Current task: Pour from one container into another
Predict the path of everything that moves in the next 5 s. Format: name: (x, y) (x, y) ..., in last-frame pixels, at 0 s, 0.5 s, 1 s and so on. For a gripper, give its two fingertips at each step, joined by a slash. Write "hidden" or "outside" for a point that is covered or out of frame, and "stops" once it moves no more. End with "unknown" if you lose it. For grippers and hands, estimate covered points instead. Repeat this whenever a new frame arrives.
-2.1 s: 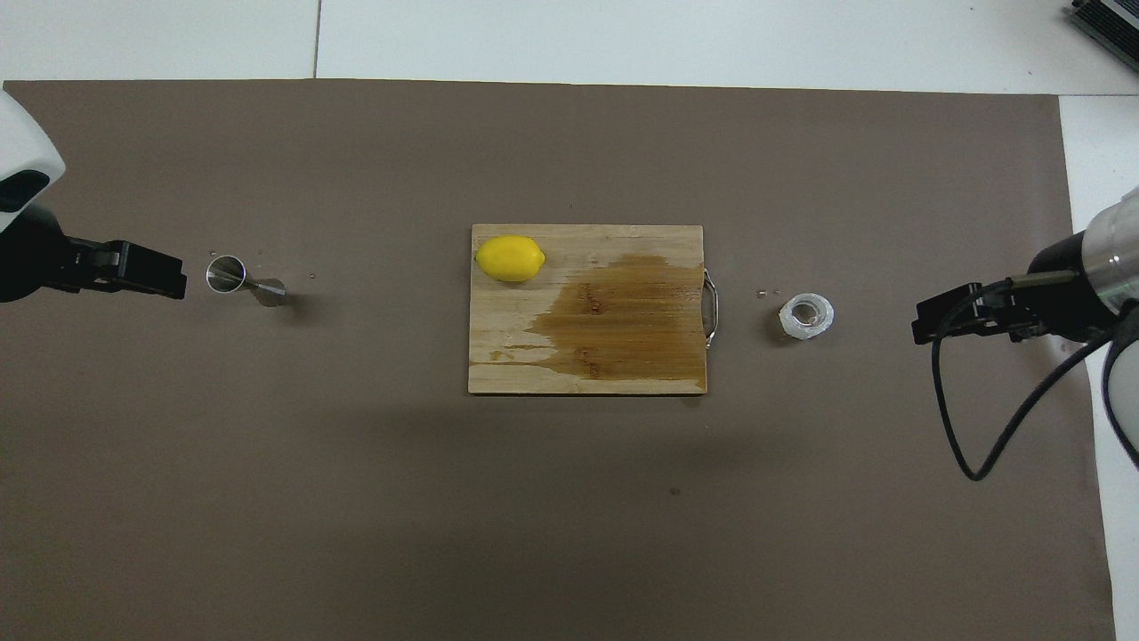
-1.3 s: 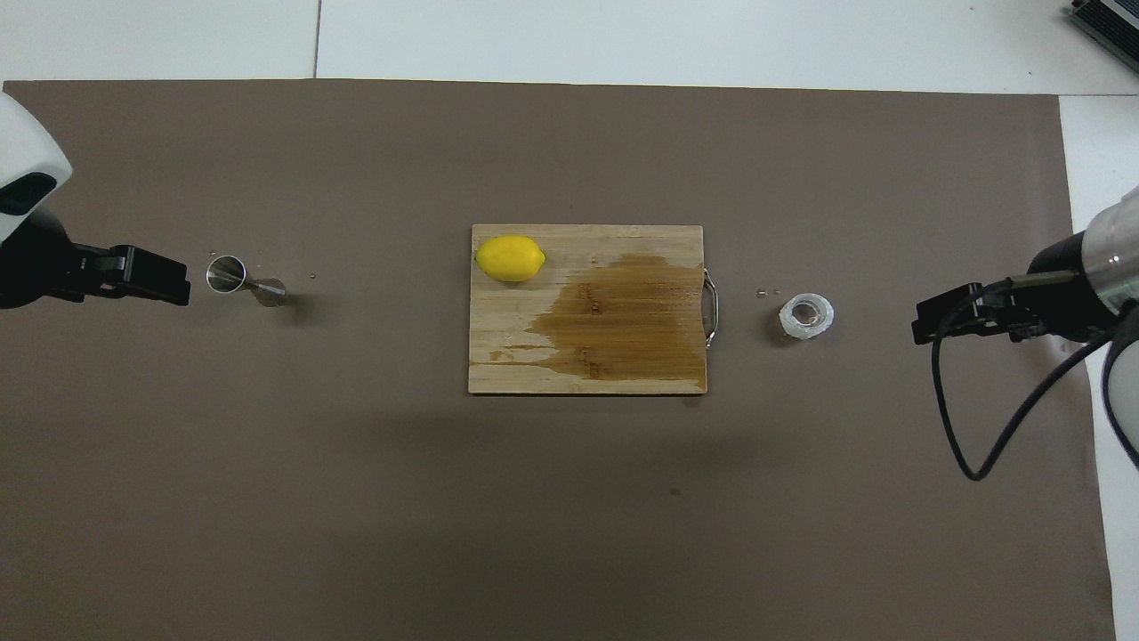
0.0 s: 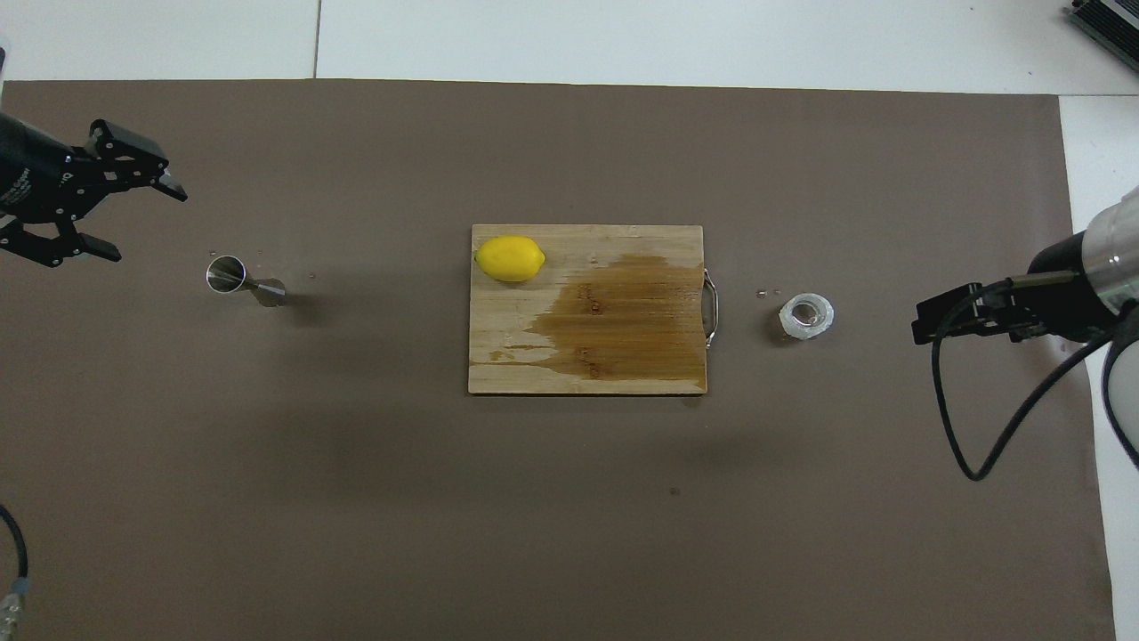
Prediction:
steel jigger: (244, 280) (244, 280) (244, 280) (244, 280) (244, 280) (244, 280) (245, 280) (243, 267) (318, 261) (441, 259) (508, 268)
robot's left gripper: (186, 184)/(142, 248) (140, 172)/(121, 241) (175, 187)/(172, 252) (205, 232)/(209, 294) (241, 258)/(249, 318) (263, 266)/(275, 321) (274, 275)/(276, 282) (284, 260)/(285, 267) (375, 250)/(376, 258) (492, 251)/(493, 259) (585, 266)/(586, 274)

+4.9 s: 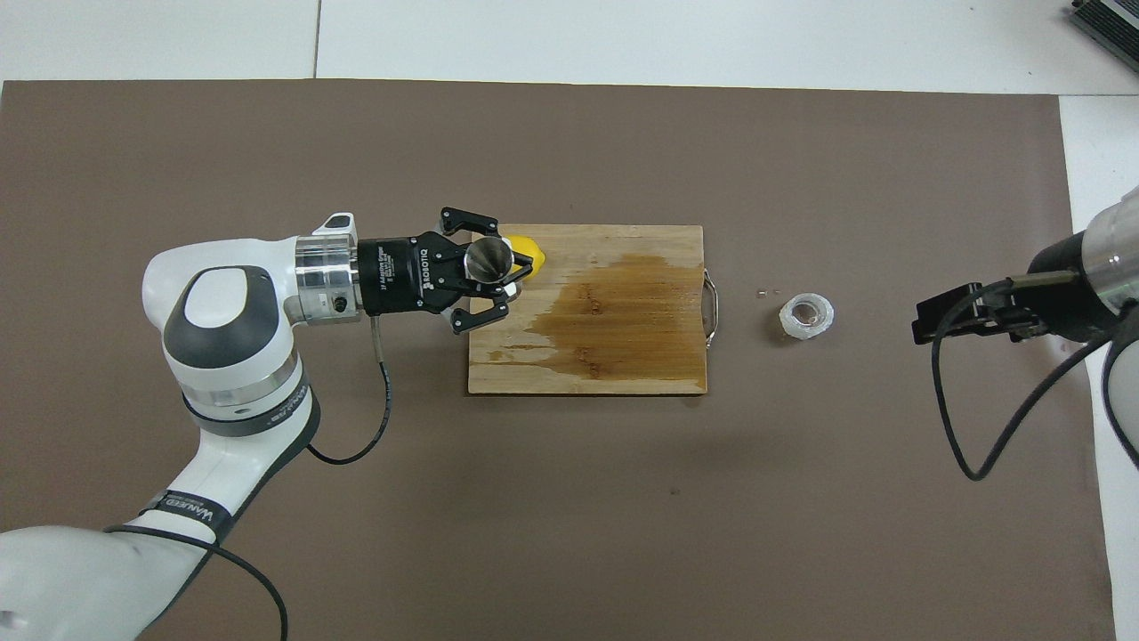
steel jigger: (493, 265) (547, 275) (578, 274) (588, 278) (593, 281) (590, 285) stops
robot's left gripper: (560, 260)/(561, 268) (612, 278)/(613, 285) (614, 267)/(615, 274) (623, 276)/(624, 283) (626, 277)/(626, 285) (618, 250)/(622, 307) (612, 238)/(614, 308) (604, 255)/(588, 326) (566, 272)/(524, 335) (448, 290)/(387, 326) (319, 314)/(242, 317)

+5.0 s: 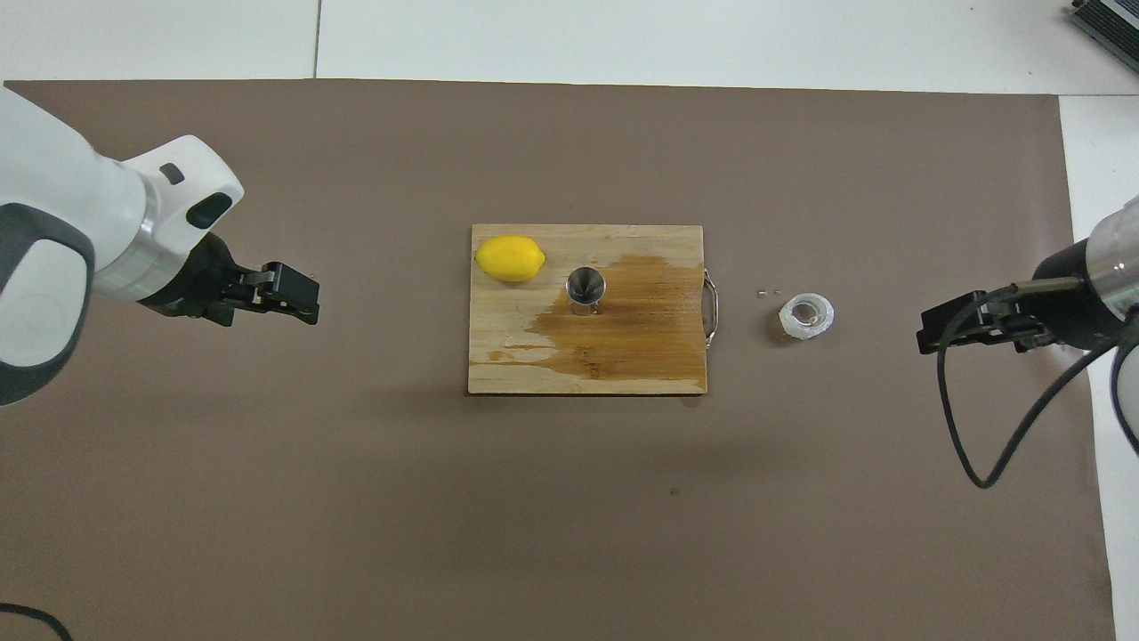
small clear glass: (806, 317) (806, 317) (806, 317) (806, 317) (806, 317) (806, 317) (801, 315) (765, 303) (694, 285) (646, 279) (613, 288)
robot's left gripper: (316, 314)/(239, 317) (186, 321)/(100, 322) (68, 295)/outside (50, 297)/outside (65, 303)/outside (67, 310)/outside stops
robot's right gripper: (1019, 342)/(927, 343) (1030, 348)/(941, 359) (1044, 313)/(999, 374) (932, 295)/(932, 362) (840, 289)/(845, 350) (811, 288)/(816, 347) (795, 302)/(798, 335) (764, 286)/(766, 318) (686, 267)/(684, 303) (657, 262)/(655, 299) (627, 269)/(627, 306)

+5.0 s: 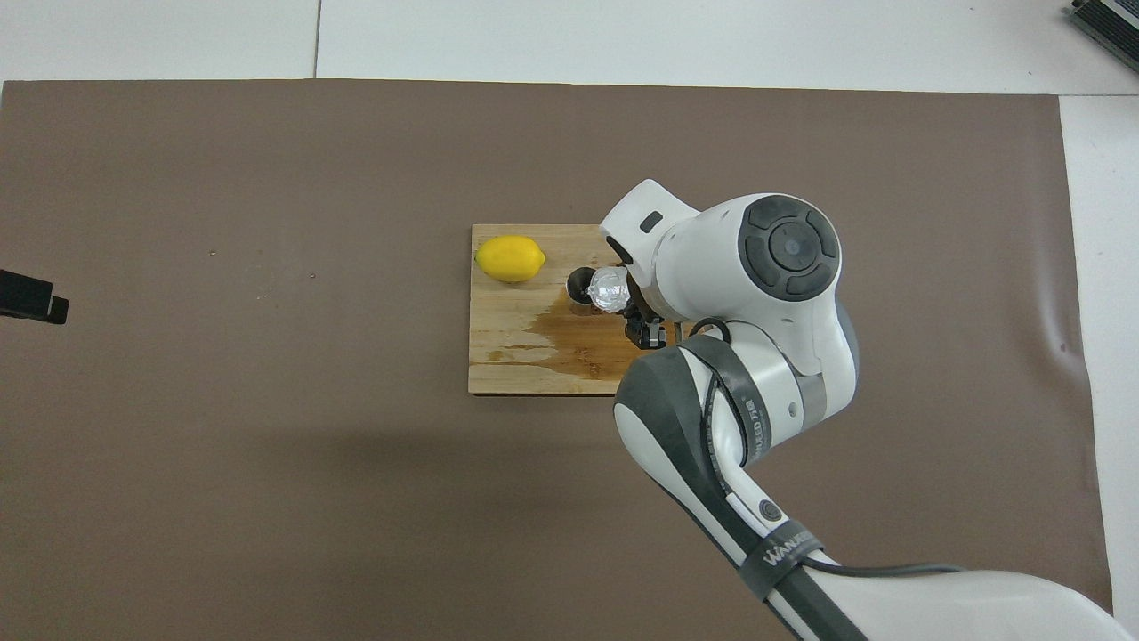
small clear glass: (612, 288) (614, 287) (614, 285) (612, 283) (606, 282) (617, 269) (644, 246) (752, 259) (787, 292) stops
robot's right gripper: (627, 268)/(628, 306) (631, 261)/(634, 299) (632, 252)/(636, 290) (631, 249)/(635, 287) (627, 253)/(631, 291) (630, 248)/(632, 286) (671, 217)/(669, 256) (750, 236)/(748, 272) (784, 281)/(782, 313) (807, 258)/(805, 321) (857, 281)/(839, 340)

